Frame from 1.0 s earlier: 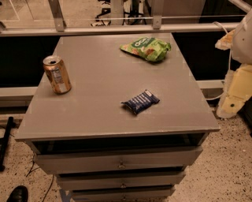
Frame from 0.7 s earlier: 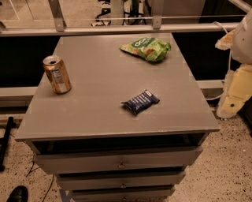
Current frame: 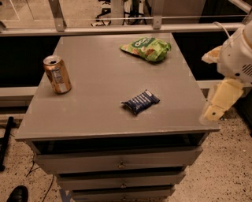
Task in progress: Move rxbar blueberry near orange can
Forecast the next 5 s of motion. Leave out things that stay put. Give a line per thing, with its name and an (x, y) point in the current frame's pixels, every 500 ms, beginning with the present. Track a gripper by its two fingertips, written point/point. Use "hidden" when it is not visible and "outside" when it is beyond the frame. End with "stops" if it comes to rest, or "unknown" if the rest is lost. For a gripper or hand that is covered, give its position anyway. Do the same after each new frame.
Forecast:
blue rxbar snack bar: (141, 102) (141, 102) (141, 102) (140, 102) (139, 102) (142, 99) (144, 96) (152, 92) (160, 97) (158, 97) (148, 98)
robot gripper: (204, 122)/(202, 59) (182, 122)/(184, 66) (161, 122)/(165, 72) (144, 120)/(150, 81) (139, 112)/(144, 92) (143, 104)/(147, 90) (148, 97)/(150, 88) (156, 88)/(157, 81) (163, 83)/(160, 79) (157, 82)/(155, 78) (143, 83)/(140, 79)

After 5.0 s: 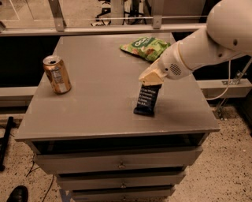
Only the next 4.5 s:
blue rxbar snack bar: (148, 98) (124, 97) (99, 94) (84, 90) (77, 87) (79, 82) (81, 81) stops
robot gripper: (143, 83)/(140, 79) (116, 82)/(113, 78) (89, 80)/(86, 76) (74, 78)/(71, 74) (67, 76)/(65, 72) (70, 71)/(69, 67) (73, 72)/(75, 60) (79, 75)/(87, 52) (96, 79)/(109, 45) (143, 78)/(148, 40)

